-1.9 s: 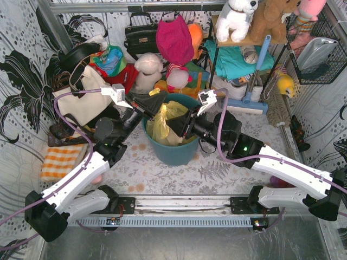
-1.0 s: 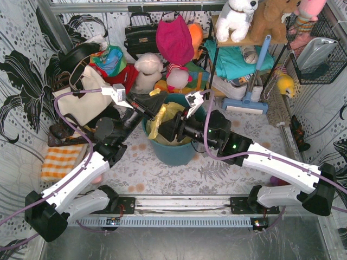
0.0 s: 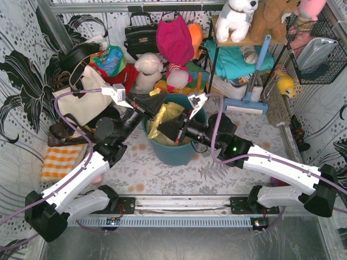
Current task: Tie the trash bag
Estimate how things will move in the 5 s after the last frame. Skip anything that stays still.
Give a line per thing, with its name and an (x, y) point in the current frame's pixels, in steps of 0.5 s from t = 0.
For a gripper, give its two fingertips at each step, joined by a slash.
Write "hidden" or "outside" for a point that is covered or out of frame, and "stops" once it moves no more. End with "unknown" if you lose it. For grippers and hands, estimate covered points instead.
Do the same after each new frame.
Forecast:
robot's left gripper: (167, 92)/(167, 92) (169, 89)/(169, 89) (169, 88)/(169, 88) (163, 77)/(163, 77) (165, 79)/(165, 79) (160, 88)/(160, 88) (159, 89)/(159, 89) stops
robot's right gripper: (156, 126)/(156, 126) (153, 147)/(153, 147) (156, 152)/(156, 152) (166, 176)/(166, 176) (173, 165)/(172, 159) (172, 131)/(181, 124) (170, 140)/(176, 138) (170, 139)/(170, 138) (158, 138)/(159, 138) (153, 136)/(154, 132) (146, 138)/(146, 134)

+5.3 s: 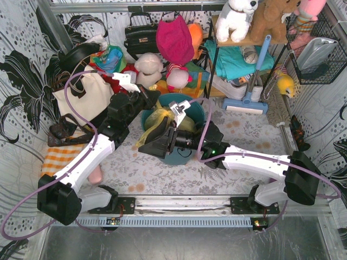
robot's left gripper: (159, 90)/(159, 90) (160, 90)/(160, 90) (161, 90)/(161, 90) (157, 87)/(157, 87) (153, 86)/(153, 86) (154, 86)/(154, 86) (154, 86)/(154, 86) (155, 86)/(155, 86) (161, 85)/(161, 85) (167, 71)/(167, 71) (171, 77)/(171, 77)
robot's right gripper: (139, 147)/(139, 140) (136, 153)/(134, 146) (161, 146)/(161, 146) (188, 137)/(188, 137) (189, 135)/(193, 133) (170, 146)/(180, 140) (171, 146)/(171, 146) (176, 142)/(176, 142) (164, 160)/(164, 160) (161, 159)/(161, 159) (169, 169)/(169, 169)

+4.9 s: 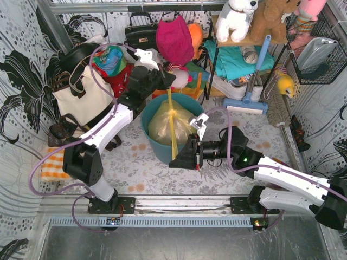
robot's left gripper: (172, 73)/(172, 73) (171, 72)/(171, 72) (171, 76)/(171, 76) (165, 59)/(165, 59) (183, 68)/(183, 68) (171, 63)/(181, 67) (137, 57)/(158, 60) (102, 100)/(120, 91) (101, 130)/(118, 122) (105, 126)/(122, 121) (110, 123)/(127, 120)
robot's right gripper: (168, 166)/(168, 166) (167, 166)/(167, 166) (167, 168)/(167, 168) (154, 119)/(154, 119) (161, 86)/(161, 86) (163, 95)/(173, 86) (189, 73)/(210, 65) (233, 92)/(254, 94) (248, 128)/(266, 132) (245, 125)/(263, 128) (241, 126)/(259, 127)

